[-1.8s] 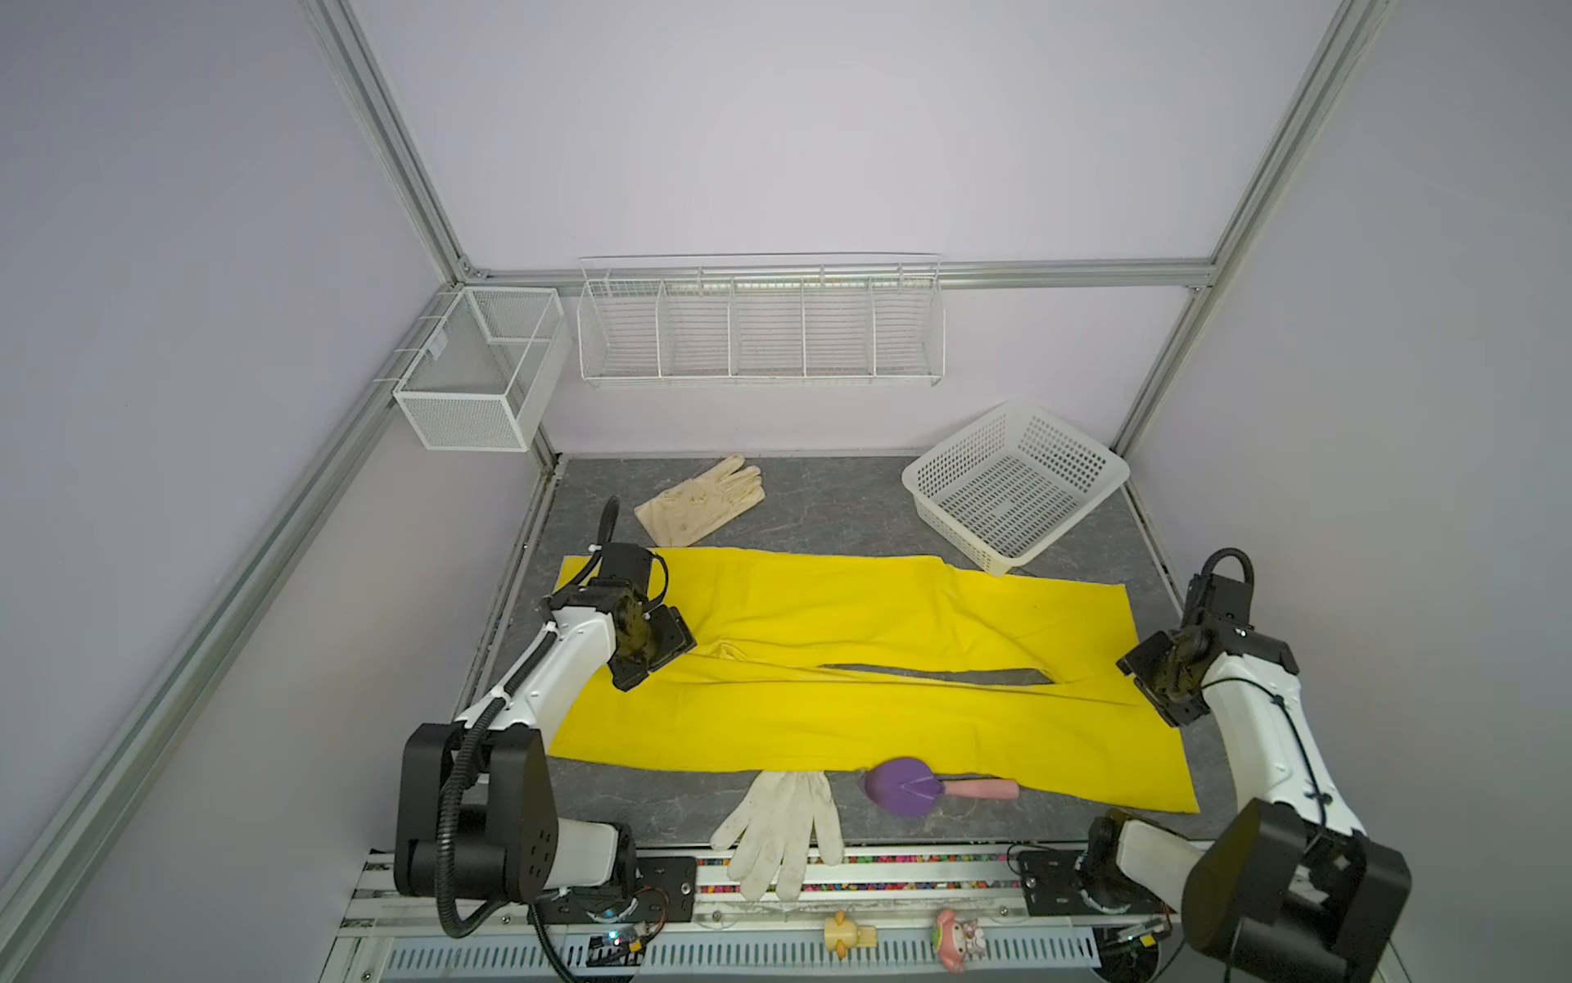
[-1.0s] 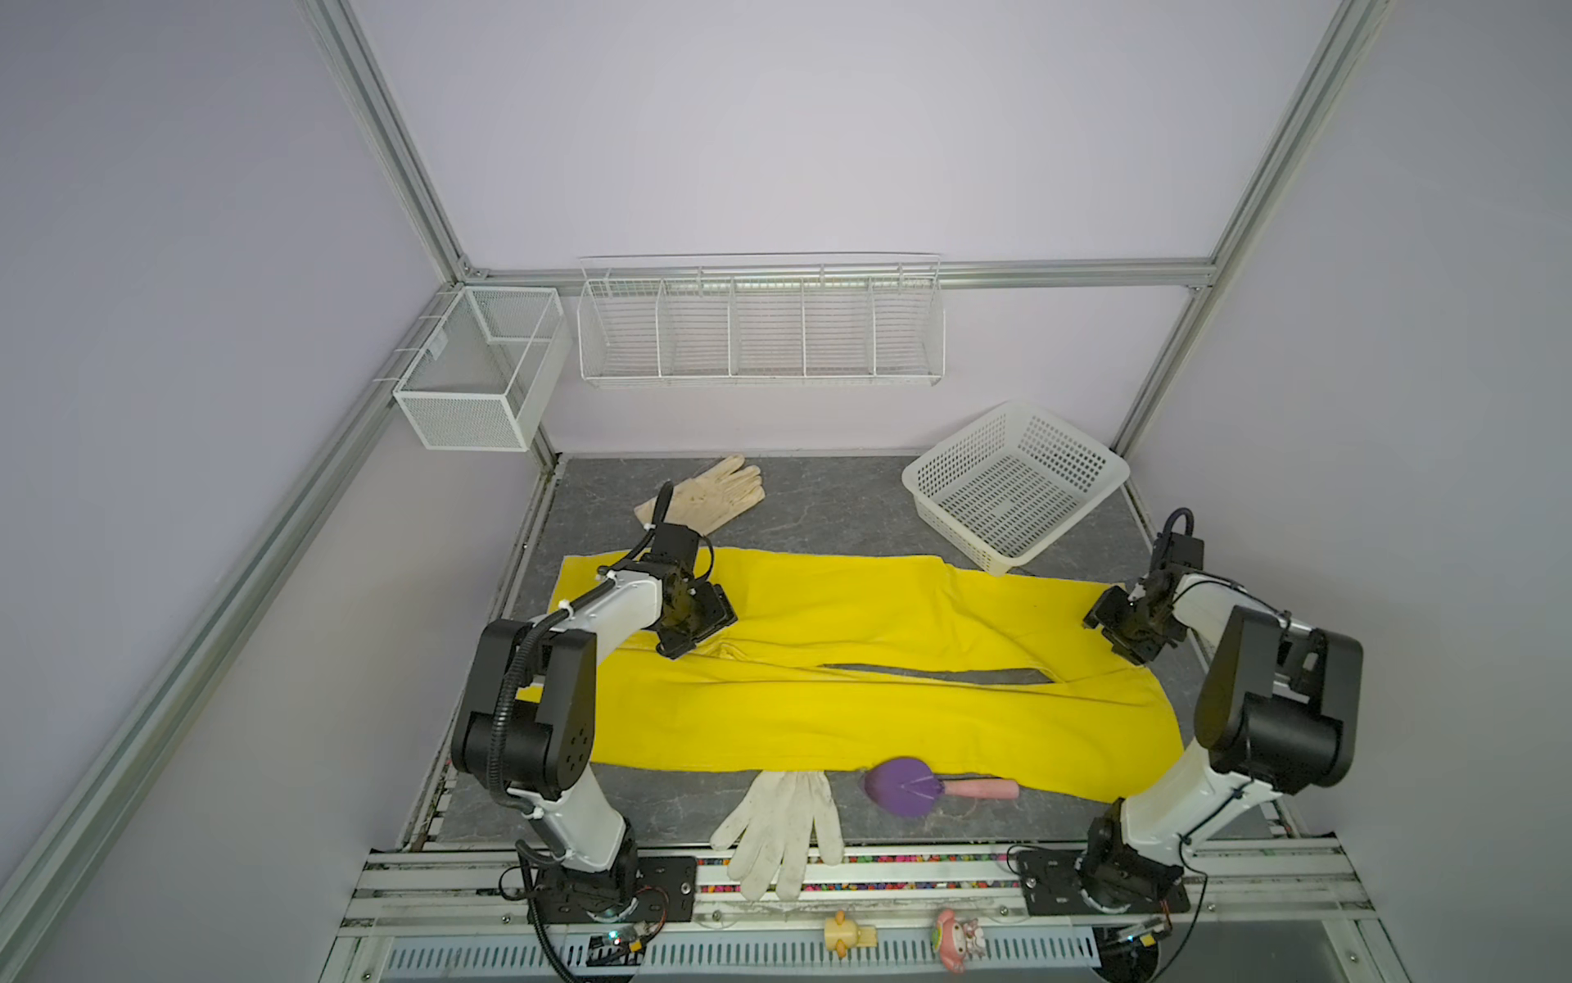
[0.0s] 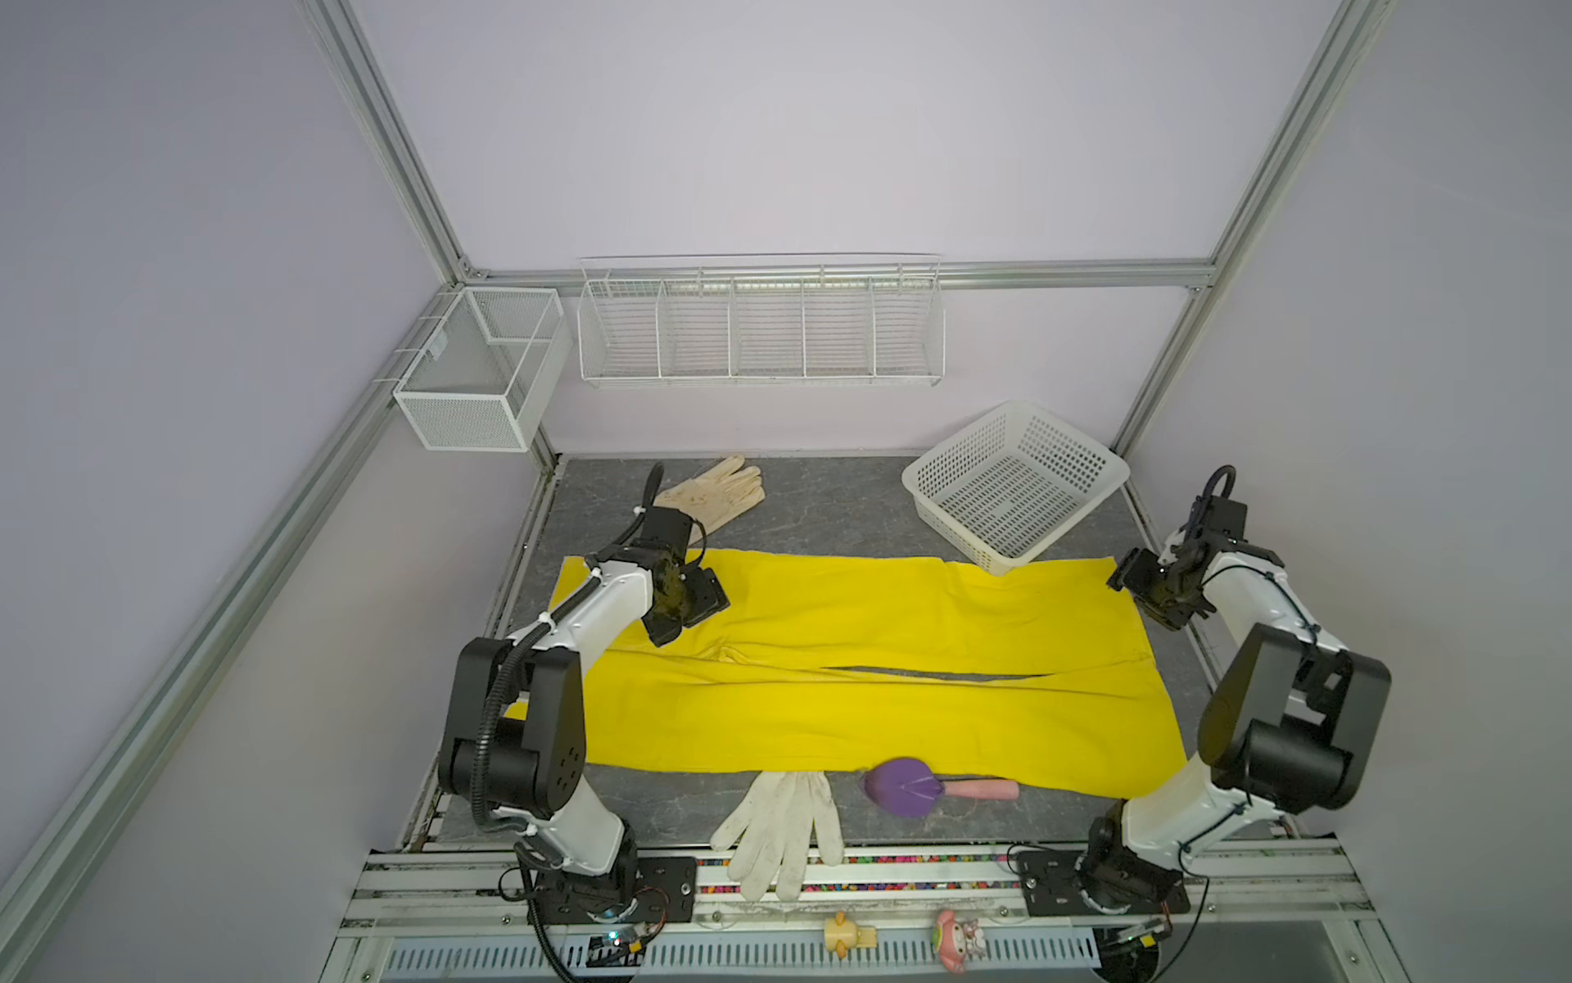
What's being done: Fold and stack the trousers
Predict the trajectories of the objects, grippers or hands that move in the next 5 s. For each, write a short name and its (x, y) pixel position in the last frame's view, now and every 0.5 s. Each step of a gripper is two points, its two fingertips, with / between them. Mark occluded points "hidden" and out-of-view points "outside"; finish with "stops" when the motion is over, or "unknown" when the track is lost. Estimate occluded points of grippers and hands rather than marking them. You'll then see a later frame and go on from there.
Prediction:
yellow trousers: (857, 668) (857, 668) (857, 668) (857, 668) (857, 667) (857, 666) (861, 670) (860, 675) (870, 688) (872, 697) (867, 675)
robot's left gripper: (680, 629)/(721, 605) (640, 572)/(676, 540) (619, 567)/(649, 535) (614, 572)/(635, 550) (628, 561)/(629, 560) (623, 557)/(624, 556) (622, 591)/(623, 590) (614, 586)/(615, 585) (606, 640)/(607, 639) (629, 704)/(630, 703) (641, 679)/(642, 678)
robot's right gripper: (1109, 583)/(1143, 608) (1104, 568)/(1137, 597) (1089, 563)/(1119, 595) (1068, 555)/(1098, 586) (1079, 556)/(1108, 586) (1082, 561)/(1109, 586) (1089, 572)/(1100, 581) (1106, 569)/(1107, 570) (1125, 602)/(1126, 603) (1075, 730)/(1076, 731) (1070, 684)/(1071, 685)

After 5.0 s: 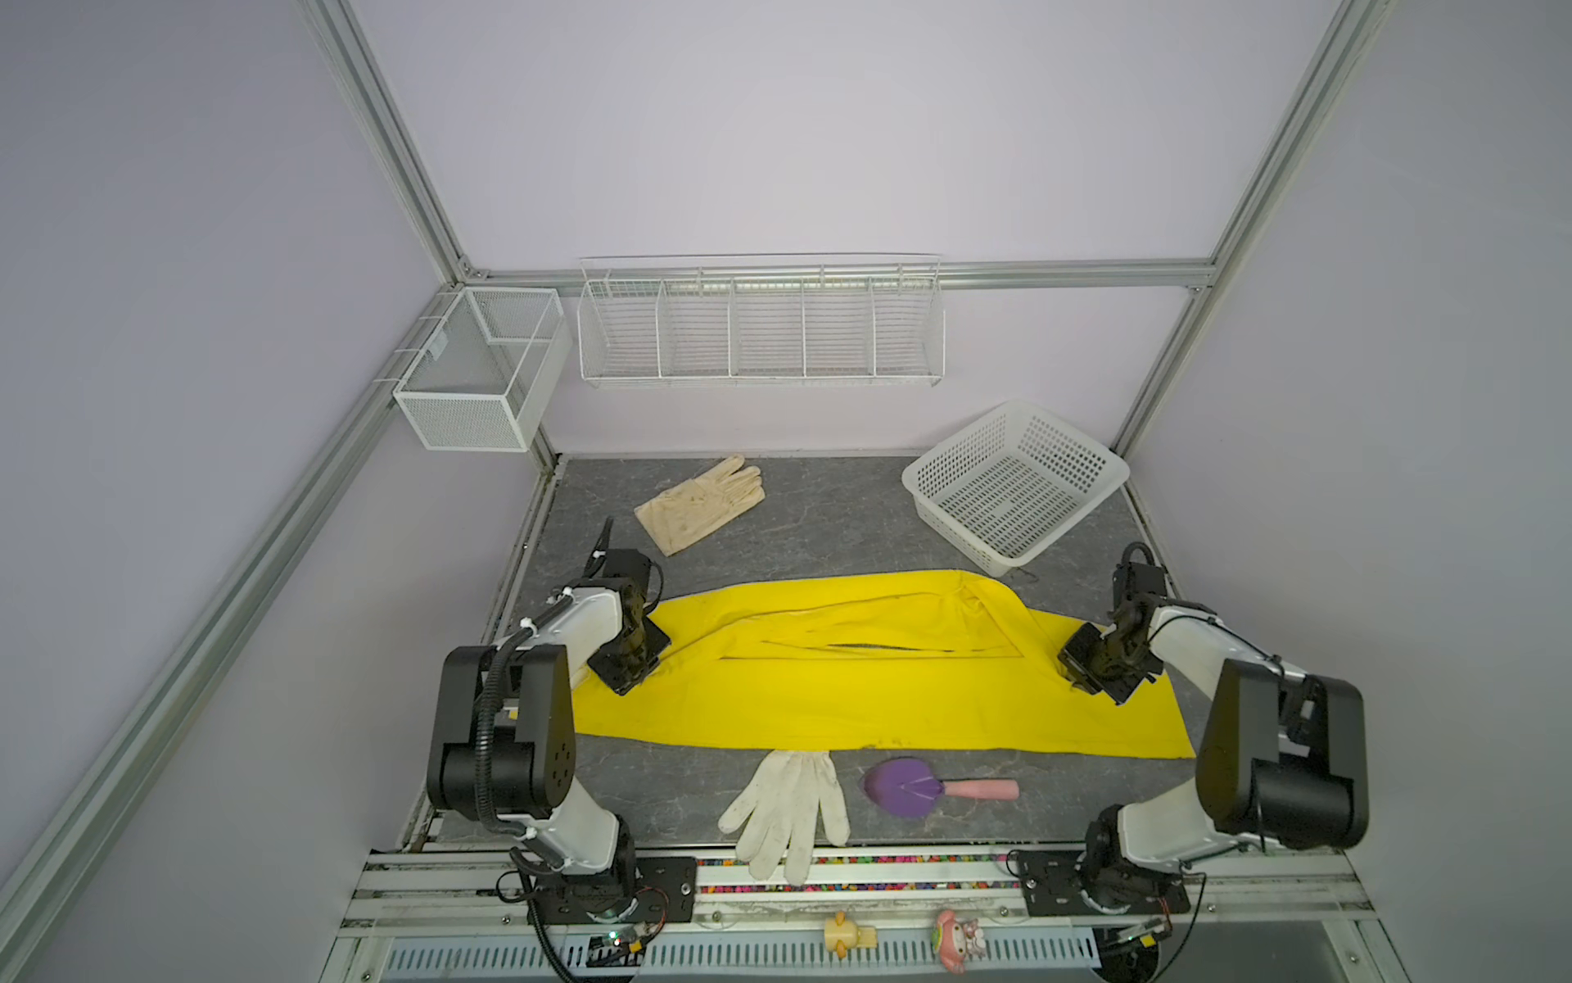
robot's left gripper: (642, 676)/(643, 675) (636, 631)/(637, 630) (582, 587)/(583, 586) (582, 651)/(582, 650) (585, 686)/(586, 685) (583, 687)/(584, 687) (582, 696)/(584, 696) (581, 696)/(582, 695) (581, 691)/(582, 690) (574, 694)/(592, 681) (590, 700)/(623, 671)
robot's right gripper: (1070, 680)/(1071, 681) (1105, 626)/(1106, 627) (1166, 602)/(1167, 604) (1164, 672)/(1165, 673) (1171, 704)/(1179, 713) (1166, 709)/(1192, 748) (1111, 649)/(1140, 692) (1087, 665)/(1113, 694) (1110, 715)/(1135, 743) (1109, 681)/(1140, 725) (1100, 701)/(1124, 743)

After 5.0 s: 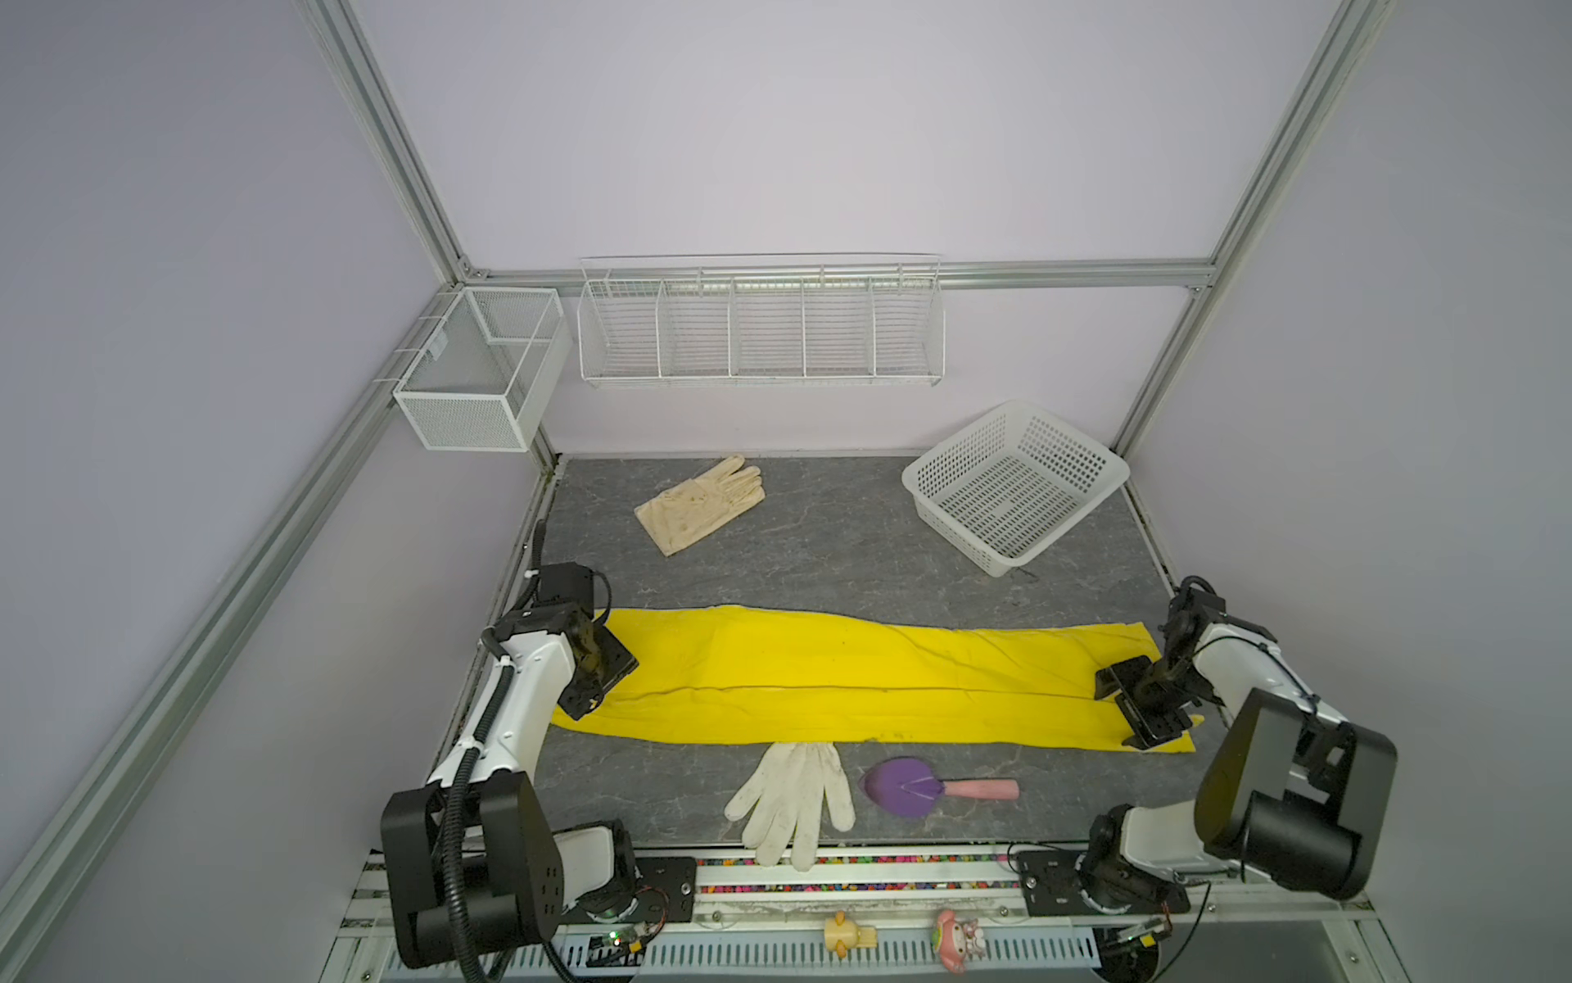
robot's left gripper: (590, 701)/(623, 671) (596, 710)/(625, 683) (589, 710)/(610, 693) (593, 703)/(596, 701) (591, 700)/(593, 699) (589, 702)/(590, 701) (587, 703)/(588, 702) (574, 706)/(601, 681) (623, 665)/(657, 633) (641, 657)/(675, 629) (639, 659)/(678, 631)
robot's right gripper: (1100, 701)/(1125, 743) (1112, 735)/(1127, 762) (1139, 739)/(1155, 769) (1164, 730)/(1173, 743) (1169, 638)/(1170, 639) (1176, 719)/(1177, 720) (1173, 746)/(1179, 756) (1174, 699)/(1205, 746) (1138, 652)/(1192, 693) (1118, 657)/(1172, 681) (1131, 662)/(1141, 666)

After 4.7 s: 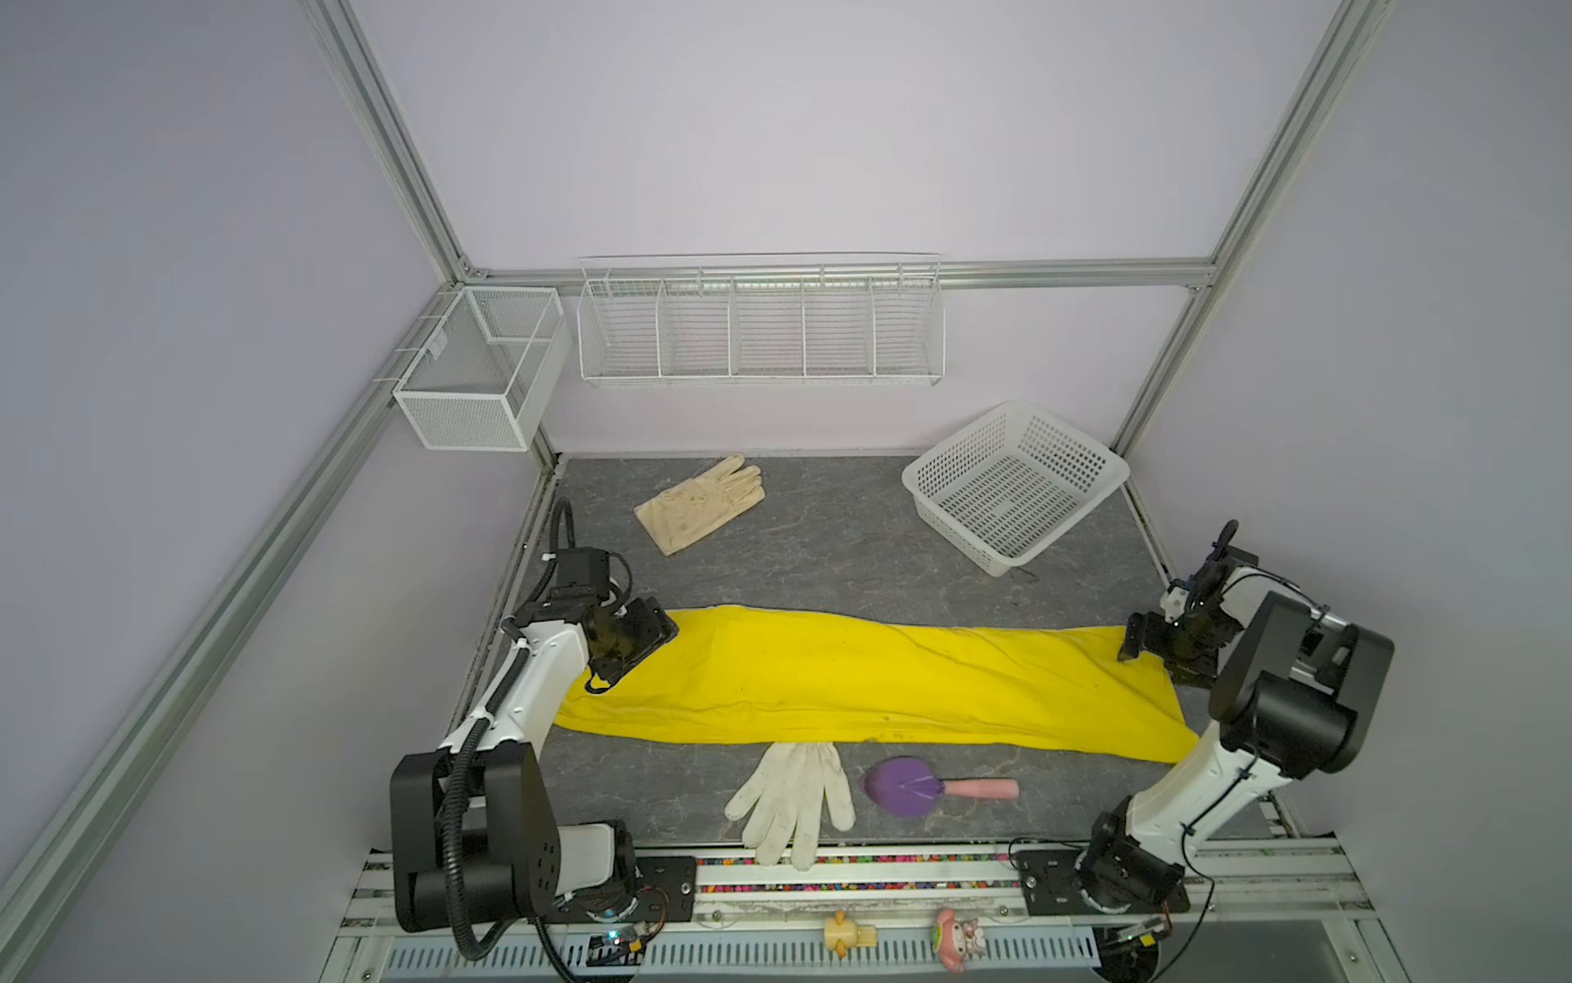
yellow trousers: (869, 683) (872, 677) (858, 670) (807, 670) (773, 672) (763, 673) (757, 673) stops
robot's left gripper: (640, 658)/(676, 630) (639, 659)/(679, 632) (641, 660)/(681, 634) (640, 657)/(680, 632) (635, 663)/(676, 637) (634, 679)/(675, 651) (635, 688)/(676, 661) (644, 682)/(684, 653) (730, 689)/(767, 668) (751, 696)/(767, 688) (764, 670)/(765, 670)
robot's right gripper: (1119, 659)/(1169, 680) (1133, 661)/(1139, 663) (1119, 609)/(1123, 612) (983, 579)/(986, 581) (849, 597)/(852, 599) (792, 603)/(795, 605) (764, 615)/(780, 628) (797, 604)/(827, 617) (919, 685)/(958, 686) (934, 712)/(960, 711) (946, 723)/(963, 722)

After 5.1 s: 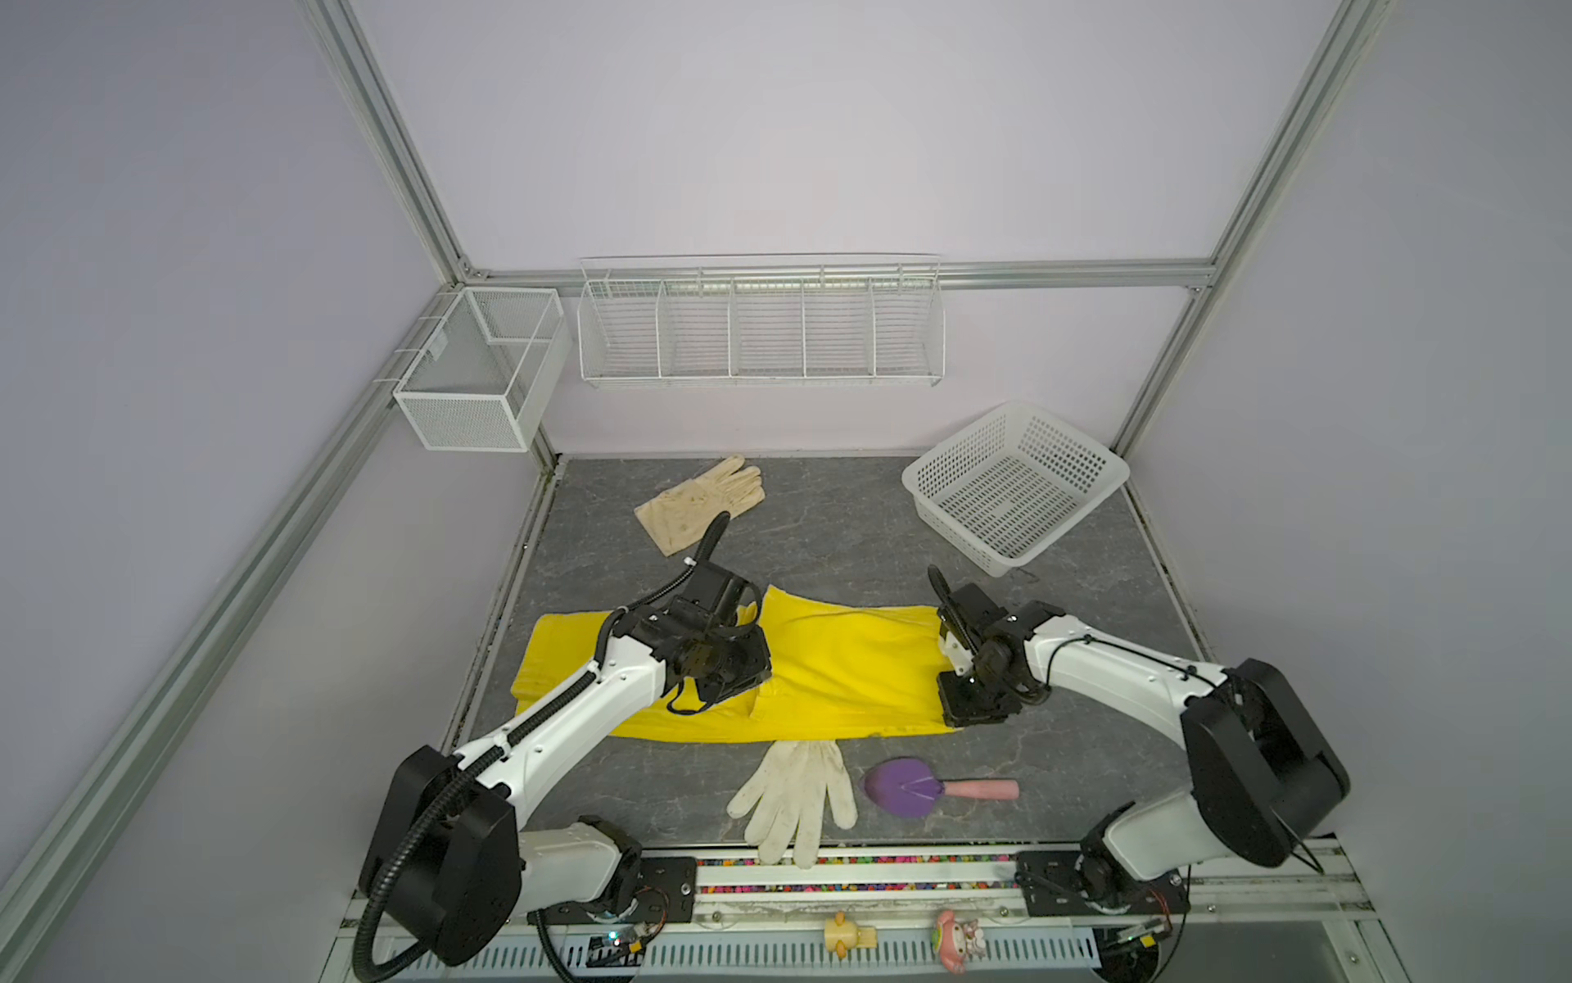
yellow trousers: (744, 671) (745, 670) (746, 669) (747, 668) (747, 668) (758, 665) (797, 651) (781, 652) (765, 653) (750, 656) (730, 660)
white knit glove: (796, 786) (797, 785) (798, 783) (798, 781) (798, 781) (807, 778) (843, 764) stops
robot's left gripper: (765, 675)/(767, 674) (748, 719)/(765, 709) (751, 710)/(761, 705) (743, 711)/(756, 706) (742, 711)/(755, 707) (731, 692)/(761, 683) (683, 657)/(717, 643) (626, 687)/(658, 668) (625, 696)/(646, 684) stops
robot's right gripper: (948, 722)/(964, 720) (950, 726)/(966, 723) (949, 701)/(979, 704) (918, 670)/(949, 682) (916, 657)/(946, 668) (933, 642)/(935, 643) (982, 598)/(984, 599) (941, 583)/(943, 583) (800, 571)/(803, 571) (701, 607)/(705, 607) (662, 625)/(667, 625)

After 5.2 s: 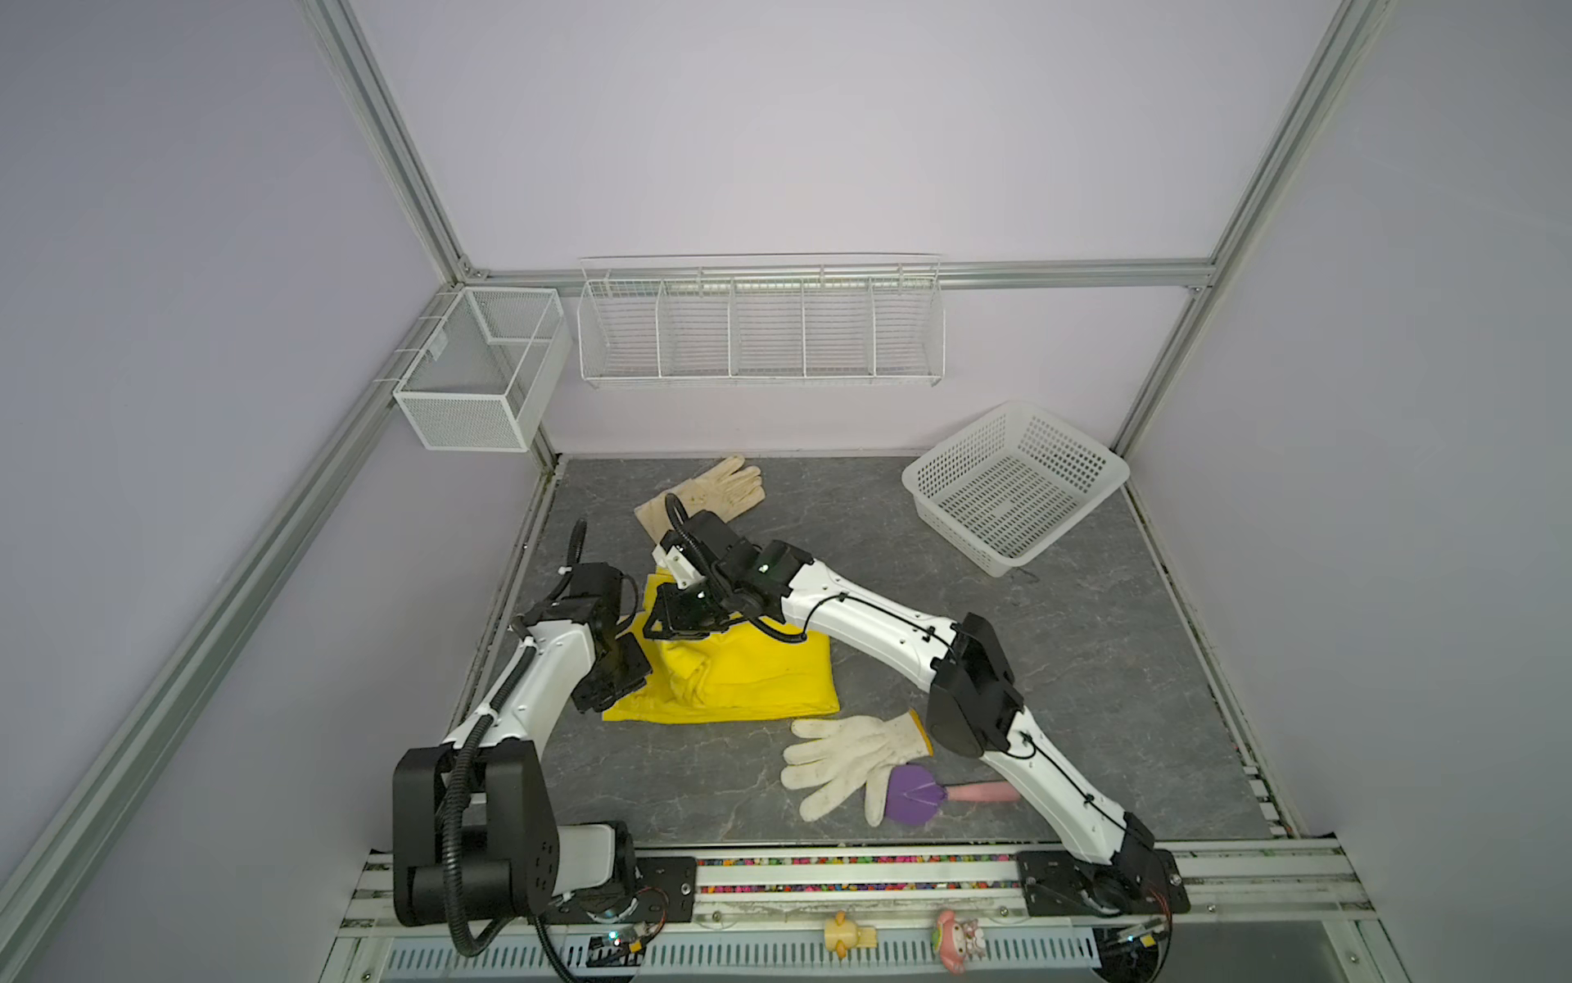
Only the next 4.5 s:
robot's left gripper: (614, 698)/(631, 687) (572, 682)/(601, 662) (612, 708)/(645, 683) (628, 710)/(641, 699) (628, 705)/(630, 704) (623, 694)/(625, 693) (629, 647)/(631, 646) (636, 617)/(638, 616) (663, 598)/(664, 597) (671, 592)/(673, 592)
robot's right gripper: (644, 632)/(653, 632) (663, 628)/(685, 628) (773, 616)/(795, 591) (788, 630)/(801, 599) (784, 595)/(797, 579) (814, 630)/(821, 622) (822, 686)/(836, 671) (772, 598)/(789, 584) (735, 585)/(750, 579) (739, 562)/(752, 560)

